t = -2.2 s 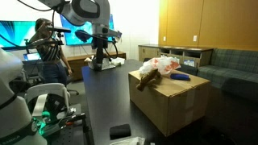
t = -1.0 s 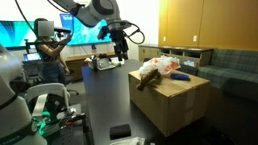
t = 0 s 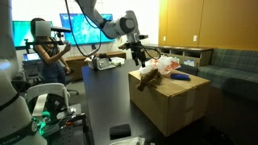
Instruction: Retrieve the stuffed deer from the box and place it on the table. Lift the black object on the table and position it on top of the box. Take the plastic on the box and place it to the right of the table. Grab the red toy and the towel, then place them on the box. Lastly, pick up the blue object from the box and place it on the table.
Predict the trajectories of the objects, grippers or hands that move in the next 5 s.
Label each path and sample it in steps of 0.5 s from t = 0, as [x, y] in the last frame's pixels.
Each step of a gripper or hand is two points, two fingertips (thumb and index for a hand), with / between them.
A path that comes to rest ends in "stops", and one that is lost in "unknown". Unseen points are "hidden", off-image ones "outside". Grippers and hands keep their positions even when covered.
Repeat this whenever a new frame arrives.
brown stuffed deer: [149, 79] [149, 79] [149, 80] [150, 80] [149, 79] [138, 81] [126, 83] [122, 85] [117, 87] [112, 98] [107, 110]
human hand on the left: [68, 43]/[71, 44] [66, 46]/[69, 46] [66, 47]/[69, 48] [64, 45]/[67, 46] [60, 41]/[63, 41] [54, 39]/[57, 39] [52, 42]/[55, 42] [53, 44]/[56, 44] [54, 45]/[57, 46] [47, 46]/[50, 46] [38, 46]/[41, 47]
gripper: [144, 67]/[138, 66] [148, 74]/[143, 72] [151, 80]/[145, 77] [150, 81]/[147, 79] [148, 80]/[146, 79] [137, 83]/[136, 82] [119, 85]/[118, 85] [115, 86]/[114, 86] [118, 87]/[114, 87] [121, 87]/[114, 87] [119, 100]/[114, 97]

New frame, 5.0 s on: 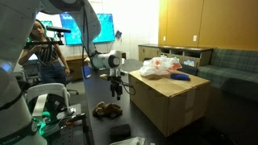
black rectangular case: [120, 131] [120, 131] [120, 131] [120, 131] [121, 132] [121, 130] [119, 122] [118, 113] [131, 92] [148, 75] [156, 76]
human hand on the left: [38, 46]/[41, 47] [34, 49]/[38, 49] [30, 54]/[34, 55] [29, 57]/[32, 58] [30, 57]/[33, 58] [33, 53]/[36, 54] [38, 48]/[41, 49] [43, 44]/[46, 44] [60, 43]/[63, 44] [73, 46]/[76, 47] [73, 50]/[76, 51]
gripper: [119, 100]/[114, 97] [118, 116]/[114, 110] [120, 124]/[117, 117] [123, 134]/[119, 124] [125, 140]/[121, 129] [125, 137]/[122, 130] [122, 135]/[119, 128] [123, 118]/[120, 113] [136, 92]/[133, 89] [152, 78]/[149, 77] [161, 79]/[158, 78]

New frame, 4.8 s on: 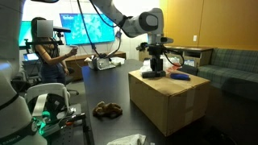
black rectangular case: [154, 75] [159, 79] [162, 84] stops
human hand on the left: [74, 48]/[77, 50] [71, 52]/[74, 53] [70, 51]/[73, 52] [69, 47]/[72, 48] [69, 43]/[71, 44] [69, 41]/[72, 42] [72, 44]/[75, 45] [74, 48]/[77, 49] [75, 52]/[77, 53] [74, 53]/[77, 54] [72, 49]/[75, 50]
gripper: [158, 78]/[155, 76] [164, 83]/[161, 81] [166, 88]/[164, 85] [168, 86]/[163, 81] [161, 77]/[157, 73] [153, 69]/[149, 66] [149, 65]/[145, 63] [151, 67]/[145, 64] [154, 70]/[147, 68] [155, 75]/[148, 74] [153, 75]/[149, 74]

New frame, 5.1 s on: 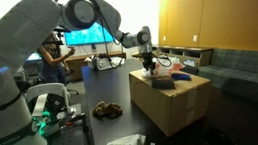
white and red plastic bag: [162, 67] [162, 64] [162, 61] [165, 65] [172, 82] [170, 114] [169, 128] [174, 136] [177, 141] [174, 143] [174, 142]
human hand on the left: [72, 48]/[75, 49] [65, 43]/[68, 43] [58, 37]/[61, 38] [50, 33]/[54, 33] [40, 30]/[45, 30] [40, 42]/[44, 42] [43, 49]/[47, 50] [41, 52]/[46, 53] [37, 53]/[42, 55] [33, 48]/[39, 50] [33, 39]/[39, 41]
gripper: [153, 75]/[149, 74] [149, 72]/[149, 72] [147, 64]/[146, 64] [148, 66]/[148, 65] [149, 80]/[149, 80] [145, 103]/[146, 102] [149, 117]/[151, 115] [164, 130]/[166, 128] outside/[174, 143] outside outside

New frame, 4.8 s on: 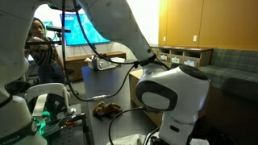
white and red plastic bag: [175, 143] [172, 141] [168, 140] [165, 139] [165, 139] [165, 139] [165, 139] [166, 139] [169, 140] [178, 142] [184, 143]
human hand on the left: [33, 39]/[39, 41] [33, 39]/[38, 40] [33, 38]/[38, 40] [32, 38]/[37, 39] [29, 42]/[34, 43] [33, 47]/[37, 48] [33, 51]/[37, 53] [32, 55]/[37, 56] [31, 56]/[35, 58] [30, 58]/[33, 59] [29, 60]/[32, 62]
gripper: outside outside/[154, 143] [120, 133]/[139, 131] [125, 126]/[143, 122] [123, 123]/[138, 115] [112, 124]/[125, 115] [119, 128]/[129, 120] [125, 140]/[135, 130] outside/[139, 139] outside outside

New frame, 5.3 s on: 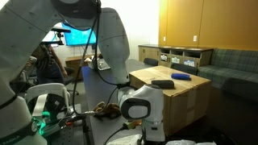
red plush radish with green leaves: hidden hidden hidden [155, 137] [145, 116] [137, 85] [132, 60] [137, 56] [140, 57] [143, 61] [147, 66]
human hand on the left: [29, 62]/[32, 63] [31, 59]/[34, 60] [35, 49]/[38, 49] [40, 31]/[43, 32] [45, 29]/[49, 30] [57, 32]/[61, 32] [69, 37]/[73, 36] [73, 41]/[77, 42] [75, 44]/[78, 45] [74, 46]/[77, 48] [73, 48]/[76, 50]
gripper: outside outside outside [147, 139]/[148, 137] [136, 116]/[137, 114] [128, 86]/[129, 85] [125, 60]/[126, 60] [133, 56]/[133, 56] [135, 58]/[135, 58] [141, 61]/[141, 61] [145, 69]/[144, 69]

